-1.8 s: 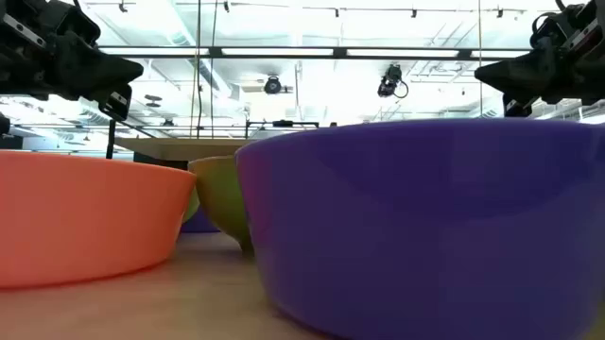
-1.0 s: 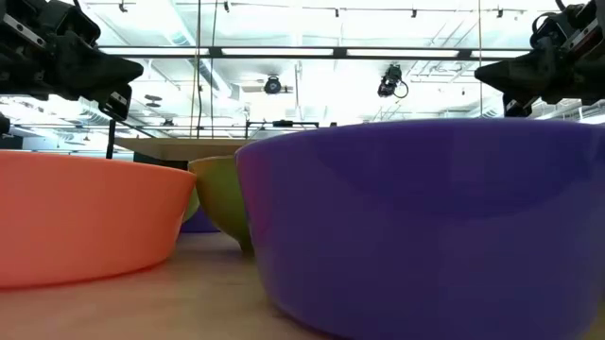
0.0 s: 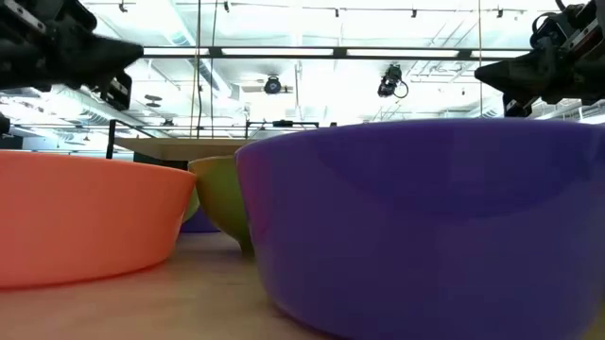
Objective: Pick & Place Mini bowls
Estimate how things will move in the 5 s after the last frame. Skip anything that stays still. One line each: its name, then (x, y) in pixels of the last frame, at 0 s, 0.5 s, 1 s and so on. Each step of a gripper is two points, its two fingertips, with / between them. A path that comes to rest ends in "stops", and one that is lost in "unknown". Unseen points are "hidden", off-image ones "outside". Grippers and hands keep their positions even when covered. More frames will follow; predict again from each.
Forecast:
purple bowl: (210, 207) (210, 207) (210, 207) (210, 207) (210, 207) (210, 207) (210, 206) (231, 178) (267, 130) (295, 102) (295, 129)
robot's left gripper: (142, 50)/(141, 50) (156, 37)/(156, 36) (206, 116)/(206, 114) (259, 165)/(266, 153) (235, 186)/(246, 183) (224, 197)/(234, 195) (219, 210)/(225, 209) (226, 199)/(226, 199) (309, 54)/(310, 53) (304, 94)/(304, 94) (301, 131)/(301, 131)

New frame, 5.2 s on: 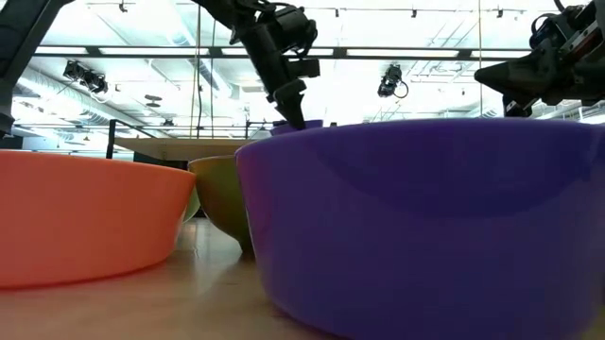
green bowl: (135, 200) (135, 200) (135, 200) (135, 200) (135, 200) (135, 200) (137, 196) (144, 176) (152, 156) (164, 138) (181, 122)
robot's left gripper: (304, 130)/(304, 130) (303, 126)/(306, 128) (312, 101)/(315, 102) (271, 98)/(272, 97) (212, 111)/(210, 108) (66, 95)/(53, 88) (72, 170)/(16, 168) (82, 187)/(57, 190) (101, 174)/(99, 174) (165, 93)/(165, 93) (201, 92)/(201, 93)

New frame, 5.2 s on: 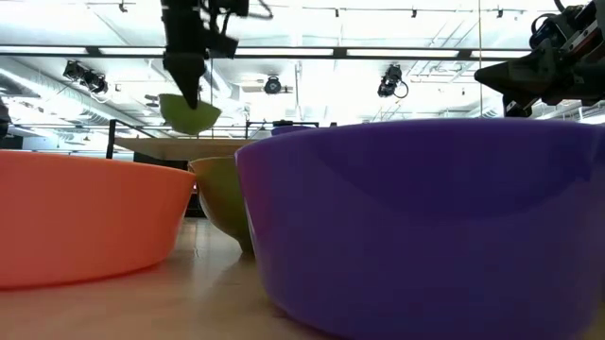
green bowl: (189, 114) (182, 123) (182, 126) (180, 127) stops
robot's left gripper: (194, 107)/(194, 107) (194, 115)/(194, 115) (193, 120)/(193, 120) (189, 121)/(189, 121) (188, 121)/(189, 121) (185, 121)/(189, 122) (192, 102)/(200, 101) (227, 32)/(222, 14) (204, 43)/(168, 14) (40, 37)/outside outside

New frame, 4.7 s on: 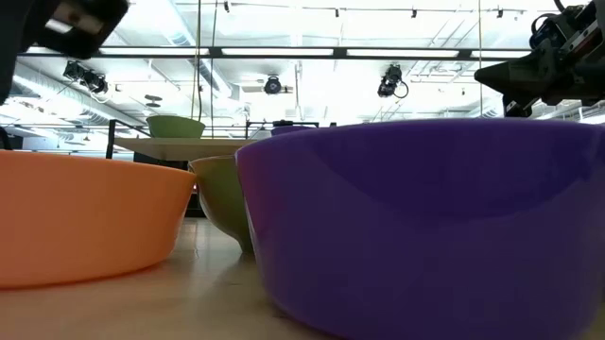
orange bowl: (55, 218) (57, 217) (64, 179) (191, 102) (233, 103) (230, 125) (231, 129) (231, 133) stops
green bowl: (274, 202) (274, 202) (294, 202) stops
robot's left gripper: outside (10, 199)/outside outside (212, 84)/(212, 84) (242, 95)/(242, 95) (239, 121)/(239, 121) (238, 126)/(239, 126) (243, 124)/(243, 124) (239, 120)/(242, 121) (230, 58)/(231, 54) (215, 45)/(209, 37)

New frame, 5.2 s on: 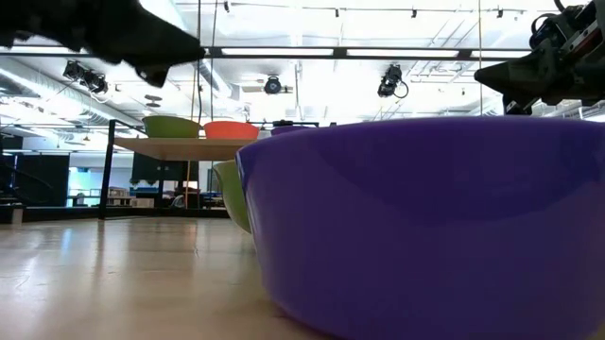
purple bowl: hidden hidden hidden hidden hidden hidden hidden (330, 105) (290, 83) (295, 116) (297, 122)
robot's left gripper: (204, 52)/(198, 44) (224, 106)/(224, 102) (230, 155)/(233, 154) (232, 158)/(235, 158) stops
robot's right gripper: (476, 75)/(476, 76) (482, 33)/(481, 33) (446, 79)/(446, 80) (440, 155)/(433, 159) (439, 203)/(432, 202) (429, 199)/(422, 197) (428, 205)/(427, 205) (327, 64)/(327, 64) (291, 81)/(291, 81) (299, 110)/(299, 110) (304, 115)/(304, 115)

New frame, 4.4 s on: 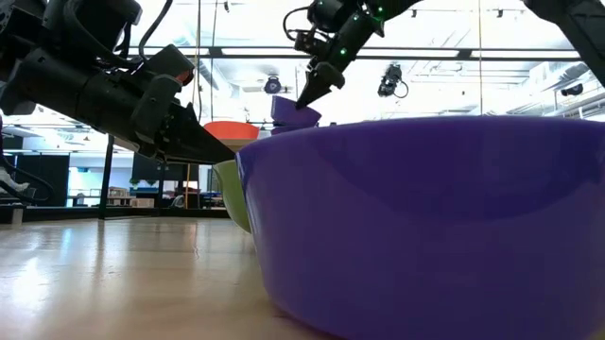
purple bowl: (295, 114) (297, 121) (298, 127) (300, 132) (300, 132) (300, 132) (300, 132) hidden (300, 132) hidden (300, 132)
robot's left gripper: (234, 161)/(236, 160) (234, 161)/(236, 160) (234, 161)/(236, 160) (234, 161)/(236, 160) (233, 161)/(235, 159) (272, 101)/(273, 96) (355, 121)/(351, 119) (345, 174)/(323, 185) (342, 173)/(313, 187) (343, 201)/(314, 214) (326, 209)/(323, 211)
robot's right gripper: (296, 107)/(296, 107) (303, 114)/(303, 114) (304, 116)/(304, 115) (299, 85)/(300, 86) (342, 81)/(342, 83) (419, 90)/(419, 90) (444, 104)/(443, 105) (444, 106)/(443, 107) (444, 107)/(444, 108) stops

